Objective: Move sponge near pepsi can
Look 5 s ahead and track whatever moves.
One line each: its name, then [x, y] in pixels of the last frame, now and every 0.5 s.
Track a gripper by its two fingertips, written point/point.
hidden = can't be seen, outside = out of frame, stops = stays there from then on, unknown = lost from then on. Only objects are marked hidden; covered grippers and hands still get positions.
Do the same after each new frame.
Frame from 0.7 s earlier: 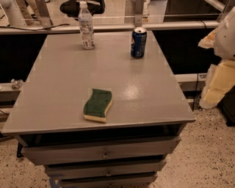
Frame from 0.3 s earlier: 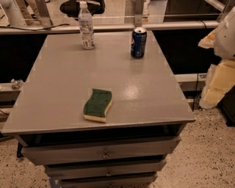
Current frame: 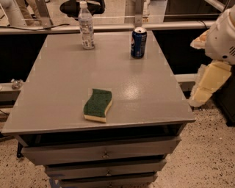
green and yellow sponge: [98, 105] [98, 105] [98, 105] [98, 105] [98, 105] [98, 106] [97, 107] [101, 105] [115, 93] [128, 81] [130, 80]
robot gripper: [192, 104]/[192, 45] [155, 105]/[161, 53] [126, 109]/[138, 63] [105, 116]/[122, 73] [93, 123]/[111, 78] [85, 125]/[104, 83] [84, 118]/[99, 87] [88, 116]/[102, 87] [104, 103]/[115, 75] [117, 91]/[128, 63] [120, 90]/[131, 61]

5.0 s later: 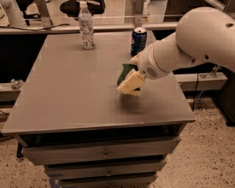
green and yellow sponge: [130, 80] [144, 72] [150, 64] [151, 58] [152, 57] stops
robot gripper: [120, 90]/[131, 61] [134, 81]/[146, 55] [140, 72]/[153, 48] [141, 65]/[155, 43] [142, 63]/[156, 43] [142, 61]/[157, 43] [142, 62]/[157, 44] [141, 63]/[157, 45] [140, 65]/[159, 43] [140, 66]/[162, 41] [144, 65]/[170, 39]

